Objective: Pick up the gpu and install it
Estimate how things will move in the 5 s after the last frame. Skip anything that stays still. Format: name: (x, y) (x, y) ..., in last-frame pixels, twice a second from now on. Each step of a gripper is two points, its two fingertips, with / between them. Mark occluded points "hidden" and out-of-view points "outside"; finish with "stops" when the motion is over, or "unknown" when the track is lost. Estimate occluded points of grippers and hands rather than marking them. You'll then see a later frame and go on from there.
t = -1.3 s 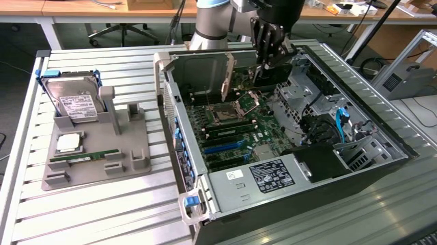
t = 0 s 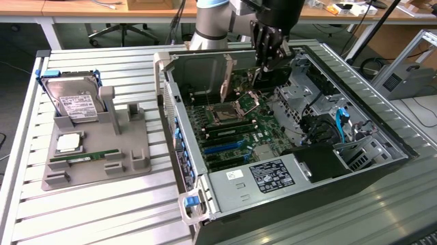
green graphics card with black cooler: (257, 79) (257, 81) (257, 82) (257, 84) (257, 86) (256, 87) (256, 88) stops
gripper: (259, 71)/(262, 76) (259, 72)/(262, 77) (259, 74)/(262, 79) (258, 76)/(261, 81) (259, 78)/(261, 83) (258, 79)/(261, 84) (258, 80)/(261, 85) stops

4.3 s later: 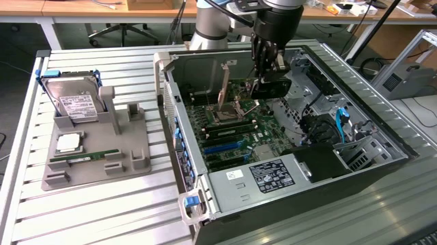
green graphics card with black cooler: (255, 90) (255, 91) (255, 91) (255, 92) (255, 93) (255, 93) (255, 94) (255, 95) (256, 96) (256, 98) (256, 100)
gripper: (258, 82)/(260, 87) (258, 83)/(260, 88) (258, 83)/(261, 88) (258, 84)/(261, 89) (258, 85)/(261, 90) (258, 85)/(261, 90) (258, 86)/(261, 91) (258, 87)/(261, 92) (258, 88)/(261, 93) (258, 90)/(261, 95) (258, 92)/(261, 97)

